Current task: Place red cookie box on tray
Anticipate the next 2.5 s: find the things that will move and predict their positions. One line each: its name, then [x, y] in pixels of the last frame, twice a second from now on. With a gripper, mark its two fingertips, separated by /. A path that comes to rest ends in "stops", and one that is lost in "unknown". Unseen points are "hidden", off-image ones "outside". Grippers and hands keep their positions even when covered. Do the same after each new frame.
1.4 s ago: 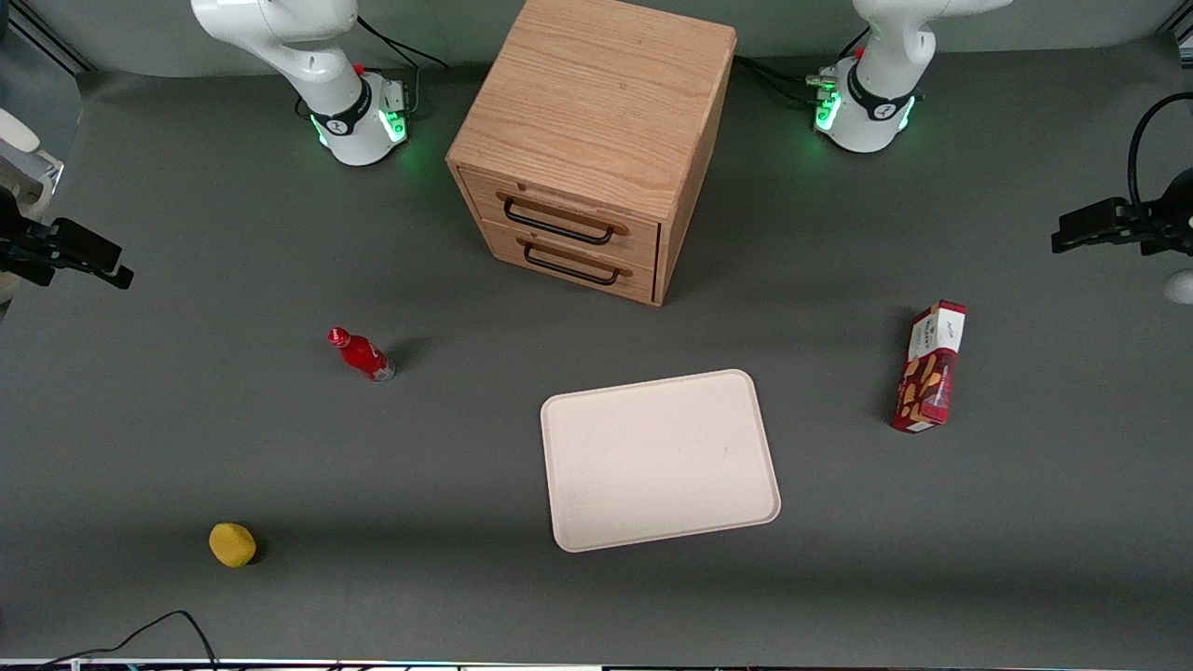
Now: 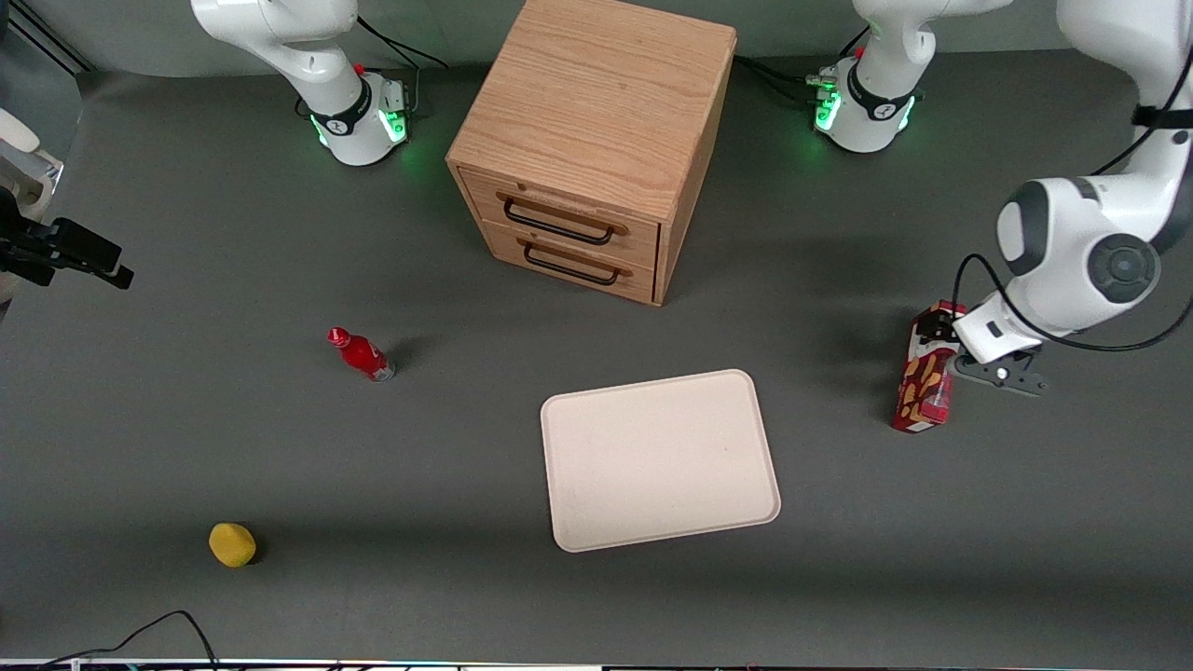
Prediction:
red cookie box: [930, 367] [887, 372] [843, 377] [800, 382] [760, 434] [753, 436]
right gripper: [921, 322]/[921, 341] [878, 335]/[876, 351] [835, 347]/[830, 361] [793, 359]/[785, 370] [751, 412]/[741, 425] [761, 409]/[755, 420]

